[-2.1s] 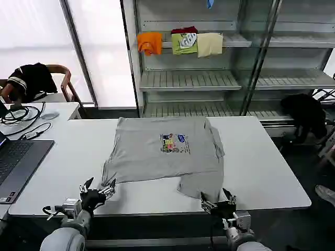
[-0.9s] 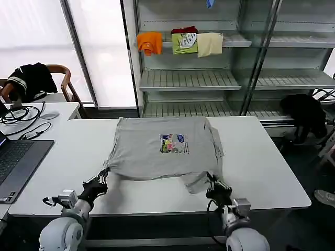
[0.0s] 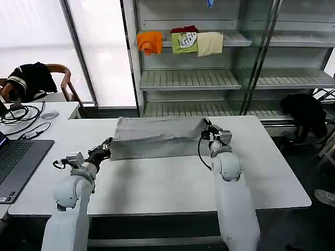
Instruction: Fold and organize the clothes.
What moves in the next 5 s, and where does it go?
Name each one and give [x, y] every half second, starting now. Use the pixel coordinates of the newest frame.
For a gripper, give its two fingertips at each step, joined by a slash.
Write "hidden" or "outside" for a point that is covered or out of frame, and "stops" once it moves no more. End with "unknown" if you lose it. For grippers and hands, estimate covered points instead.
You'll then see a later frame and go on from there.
grey printed T-shirt: [164, 138] [164, 138] [164, 138] [164, 138] [164, 138] [165, 138] [164, 142] [161, 154] [156, 168] [153, 175] [153, 175]
robot's left gripper: [103, 140]/[119, 138] [103, 140]/[120, 139] [104, 149]/[121, 150] [105, 154]/[121, 155] [114, 157]/[114, 157] [114, 156]/[114, 156] [110, 158]/[110, 158] [97, 171]/[97, 171] [88, 192]/[88, 192] [74, 203]/[94, 200] [71, 194]/[91, 191]
robot's right gripper: [198, 116]/[214, 115] [197, 111]/[213, 110] [200, 134]/[216, 133] [208, 145]/[224, 144] [216, 148]/[216, 148] [216, 151]/[216, 151] [216, 154]/[216, 154] [216, 166]/[216, 166] [212, 185]/[212, 185] [204, 191]/[223, 187] [212, 173]/[232, 171]

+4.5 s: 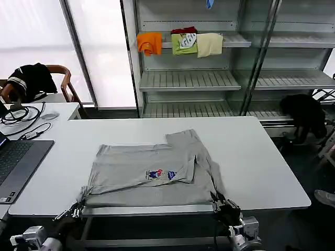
grey printed T-shirt: [153, 175] [153, 175] [153, 175] [153, 175] [153, 175] [153, 175] [153, 175] [152, 174] [151, 174] [151, 178] [151, 182]
robot's left gripper: [74, 203]/[94, 200] [71, 194]/[91, 191] [75, 170]/[94, 168] [90, 147]/[107, 147] [96, 142]/[111, 144] [105, 146]/[106, 146] [107, 147]/[107, 147] [104, 140]/[104, 140] [100, 141]/[100, 141] [95, 150]/[95, 150] [92, 155]/[93, 155]
robot's right gripper: [204, 191]/[223, 187] [212, 173]/[232, 171] [202, 146]/[220, 145] [194, 135]/[209, 133] [189, 135]/[203, 133] [190, 137]/[190, 137] [187, 138]/[187, 138] [182, 131]/[182, 131] [181, 133]/[181, 133] [192, 147]/[192, 147] [199, 159]/[199, 159]

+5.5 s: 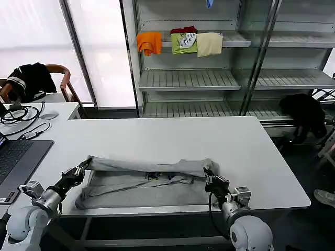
grey printed T-shirt: [151, 184] [151, 186] [151, 186] [151, 186] [151, 186] [148, 185] [138, 182] [88, 174] [83, 171] [100, 175] [106, 176]
robot's left gripper: [91, 158]/[91, 158] [93, 167]/[93, 167] [83, 172]/[99, 175] [82, 174]/[99, 176] [93, 180]/[94, 180] [98, 180]/[98, 180] [88, 170]/[88, 170] [41, 150]/[41, 150] [35, 138]/[35, 138] [101, 149]/[101, 149] [120, 157]/[136, 165]
robot's right gripper: [203, 166]/[203, 166] [198, 175]/[212, 173] [204, 178]/[222, 175] [215, 162]/[234, 162] [218, 155]/[237, 155] [221, 152]/[240, 153] [224, 151]/[243, 153] [223, 150]/[242, 151] [222, 152]/[241, 153] [226, 152]/[245, 153] [227, 152]/[246, 153]

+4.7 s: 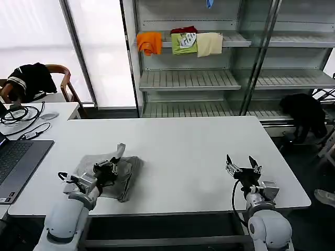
grey printed T-shirt: [106, 176] [106, 176] [107, 177] [107, 177] [107, 177] [109, 177] [81, 168] [46, 156] [44, 152] [92, 158] [126, 162]
robot's left gripper: [117, 155]/[117, 155] [126, 161]/[143, 169] [130, 153]/[148, 159] [83, 157]/[101, 159] [72, 166]/[90, 167] [86, 172]/[87, 172] [89, 172]/[89, 172] [39, 146]/[39, 146] [32, 132]/[33, 132] [102, 155]/[103, 155] [145, 149]/[161, 155]
robot's right gripper: [228, 153]/[247, 154] [226, 152]/[245, 153] [225, 151]/[244, 152] [221, 151]/[240, 151] [220, 151]/[239, 152] [221, 150]/[239, 151] [222, 148]/[241, 149] [219, 149]/[237, 150] [220, 154]/[238, 155] [226, 155]/[245, 157] [223, 154]/[241, 155]

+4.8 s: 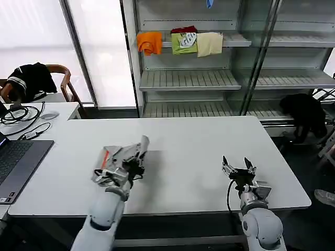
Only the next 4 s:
grey printed T-shirt: [121, 162] [135, 162] [148, 163] [148, 163] [150, 163] [160, 164] [163, 164] stops
robot's left gripper: [134, 153]/[134, 153] [161, 147]/[178, 153] [152, 130]/[170, 135] [108, 131]/[126, 134] [91, 134]/[110, 136] [87, 138]/[106, 139] [87, 141]/[106, 142] [87, 147]/[105, 147] [89, 153]/[107, 152]
robot's right gripper: [225, 154]/[244, 155] [213, 154]/[231, 154] [181, 154]/[196, 155] [173, 160]/[173, 160] [176, 163]/[176, 163] [187, 155]/[187, 155] [185, 163]/[200, 165] [205, 160]/[223, 157] [221, 155]/[239, 151]

